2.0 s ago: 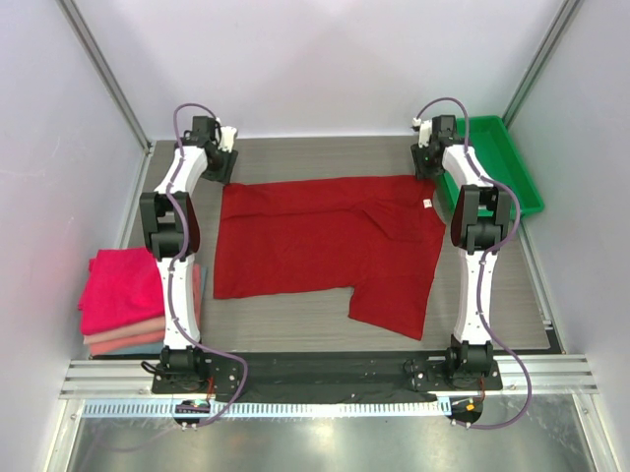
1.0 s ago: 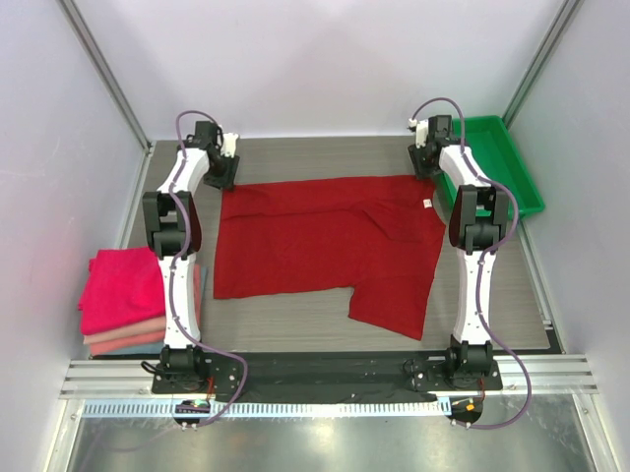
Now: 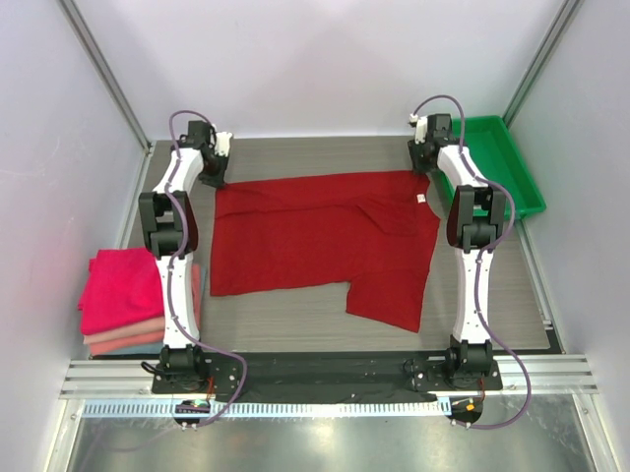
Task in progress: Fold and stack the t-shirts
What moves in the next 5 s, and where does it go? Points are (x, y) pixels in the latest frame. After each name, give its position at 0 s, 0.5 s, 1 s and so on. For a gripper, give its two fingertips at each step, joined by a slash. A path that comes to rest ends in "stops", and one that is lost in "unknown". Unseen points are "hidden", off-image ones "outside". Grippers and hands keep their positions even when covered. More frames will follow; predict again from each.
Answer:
dark red t-shirt: (329, 241) (325, 233) (320, 213) (334, 137) (331, 197) (331, 248) (329, 274) (325, 250) (324, 226) (324, 220) (324, 220)
robot's left gripper: (222, 188)/(222, 188) (219, 184)/(219, 184) (209, 149)/(209, 149) (181, 124)/(181, 124) (141, 152)/(141, 152) (179, 181)/(179, 181) (214, 218)/(214, 218) (214, 189)/(214, 189) (214, 168)/(216, 168) (193, 145)/(214, 151) (210, 192)/(227, 196)
robot's right gripper: (413, 173)/(422, 171) (412, 166)/(412, 166) (419, 145)/(419, 145) (463, 87)/(463, 87) (515, 145)/(515, 145) (477, 147)/(477, 147) (421, 199)/(421, 199) (414, 171)/(414, 170) (411, 158)/(411, 157) (419, 139)/(430, 134) (404, 261)/(408, 250)

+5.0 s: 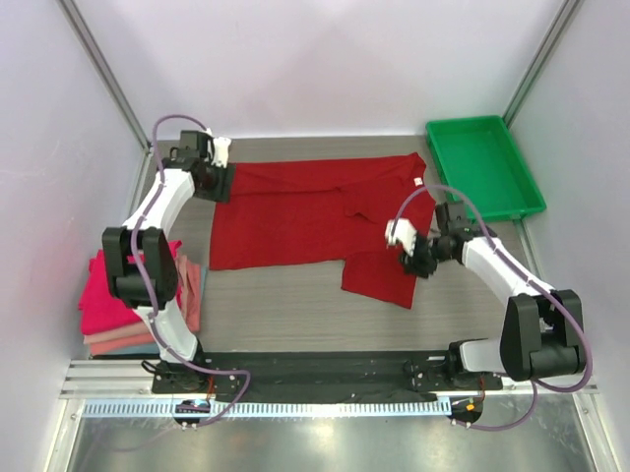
dark red t-shirt: (324, 220) (324, 220) (324, 220) (324, 220) (324, 220) (324, 220) (324, 220) (324, 218) (324, 209) (323, 198) (323, 192)
robot's left gripper: (212, 197)/(228, 200) (220, 213)/(234, 215) (212, 215)/(227, 217) (205, 231)/(222, 232) (207, 247)/(221, 248) (208, 264)/(221, 264) (210, 269)/(219, 269) (215, 269)/(215, 269) (212, 235)/(212, 235) (212, 208)/(212, 208) (210, 188)/(215, 189)
robot's right gripper: (404, 271)/(407, 260) (411, 303)/(408, 292) (411, 311)/(405, 300) (405, 305)/(405, 305) (406, 301)/(406, 301) (406, 301)/(406, 301) (405, 300)/(405, 300) (407, 290)/(407, 290) (416, 211)/(416, 211) (412, 167)/(412, 167) (401, 145)/(402, 145)

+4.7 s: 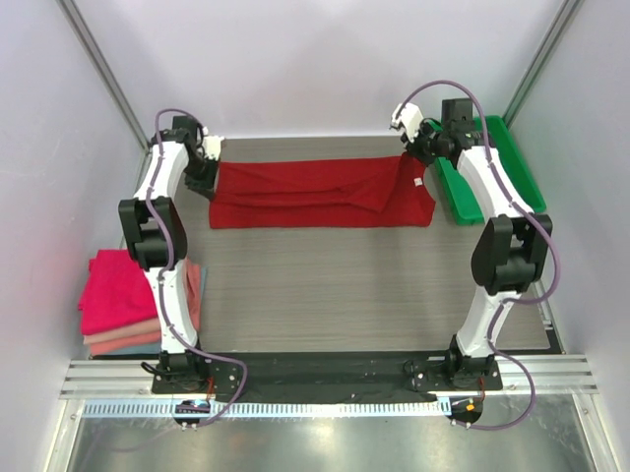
robot's left gripper: (213, 198)/(213, 198) (204, 182)/(216, 184) (230, 194)/(237, 196) (229, 206)/(236, 208) (230, 206)/(237, 208) (230, 206)/(237, 208) (230, 206)/(237, 208) (229, 205)/(237, 208) (218, 200)/(223, 208) (220, 222)/(224, 229) (220, 223)/(220, 223)
robot's right gripper: (408, 153)/(408, 153) (396, 140)/(404, 132) (381, 167)/(389, 160) (371, 196)/(378, 190) (372, 203)/(379, 196) (374, 204)/(375, 203) (364, 179)/(364, 178) (347, 161)/(356, 152) (365, 165)/(375, 154) (369, 177)/(379, 167) (371, 179)/(381, 168)

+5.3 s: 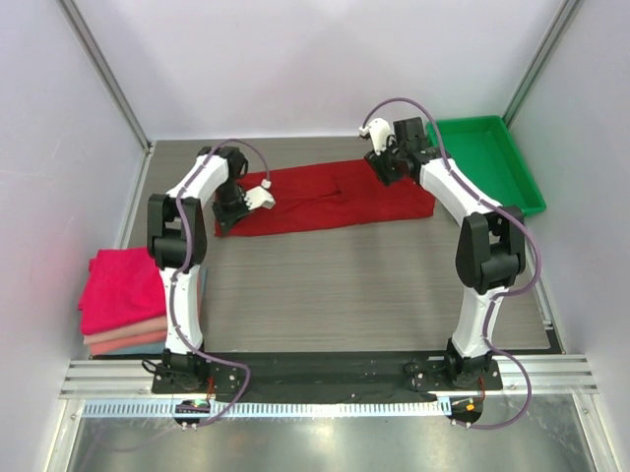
dark red t-shirt: (325, 196) (317, 216) (335, 242) (331, 242) (328, 239) (327, 238) (327, 238) (327, 238) (327, 238) (327, 238) (328, 232)
robot's left gripper: (226, 235)/(226, 235) (232, 267)/(232, 267) (303, 311)/(303, 311) (323, 333)/(323, 333) (374, 316)/(373, 321) (293, 213)/(308, 220) (259, 278)/(275, 273) (262, 313)/(273, 308) (266, 310)/(275, 306) (269, 312)/(276, 308) (274, 305)/(274, 305)
robot's right gripper: (380, 178)/(391, 168) (392, 187)/(403, 181) (384, 193)/(394, 188) (365, 176)/(374, 170) (351, 157)/(364, 149) (404, 118)/(421, 120) (373, 275)/(385, 285) (361, 315)/(374, 322) (355, 320)/(368, 327) (355, 323)/(364, 329) (362, 324)/(362, 324)

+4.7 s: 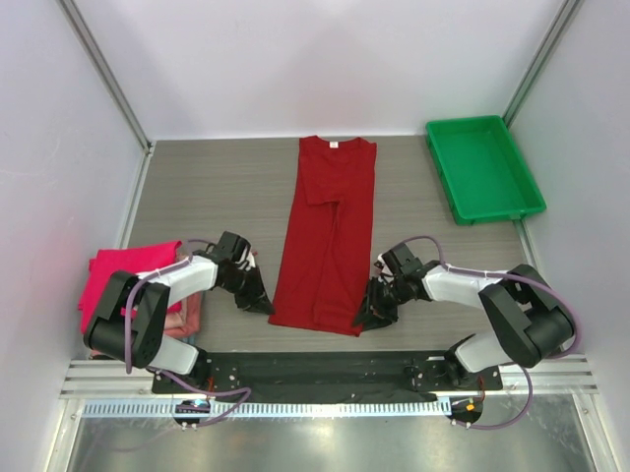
dark red t-shirt: (327, 238) (330, 226) (331, 214) (332, 202) (332, 198) stops
robot's left gripper: (273, 311)/(273, 311) (279, 279)/(279, 279) (286, 237)/(286, 237) (293, 206)/(293, 206) (292, 199)/(294, 198) (265, 210)/(280, 205) (272, 249)/(282, 238) (282, 251)/(289, 242) (286, 249)/(291, 244) (290, 248)/(291, 247) (291, 248)/(291, 248)
robot's right gripper: (353, 325)/(360, 329) (366, 305)/(366, 305) (365, 253)/(365, 253) (365, 223)/(365, 223) (359, 208)/(365, 211) (376, 221)/(388, 227) (371, 254)/(382, 264) (367, 250)/(375, 260) (366, 249)/(372, 257) (360, 251)/(365, 258) (368, 256)/(369, 258)

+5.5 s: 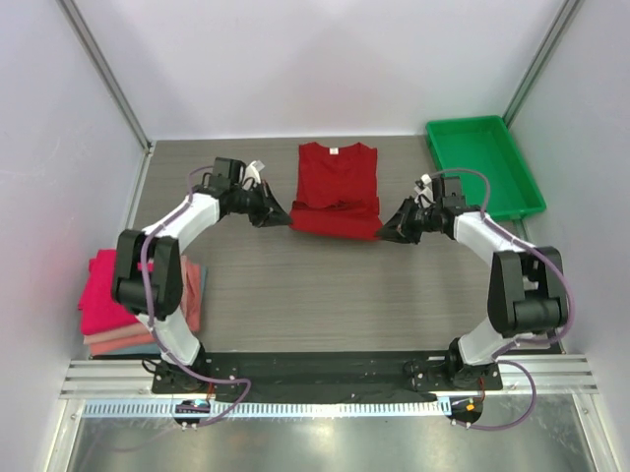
dark red t-shirt: (337, 191) (335, 196) (333, 193) (333, 187) (333, 188) (333, 188) (336, 190) (340, 208) (306, 255) (268, 278) (228, 281)
robot's left gripper: (291, 222)/(291, 222) (289, 231)/(289, 231) (289, 178)/(289, 178) (273, 155)/(287, 152) (283, 188)/(294, 179) (308, 189)/(316, 180) (316, 192)/(319, 188) (321, 211)/(321, 210) (295, 245)/(295, 244) (248, 268)/(249, 267) (221, 273)/(222, 273)
robot's right gripper: (377, 235)/(378, 237) (381, 236)/(382, 237) (371, 178)/(372, 179) (361, 148)/(370, 152) (343, 176)/(352, 180) (348, 182)/(356, 187) (347, 184)/(355, 189) (354, 192)/(363, 196) (394, 167)/(403, 172) (395, 177)/(403, 182) (397, 190)/(405, 194)

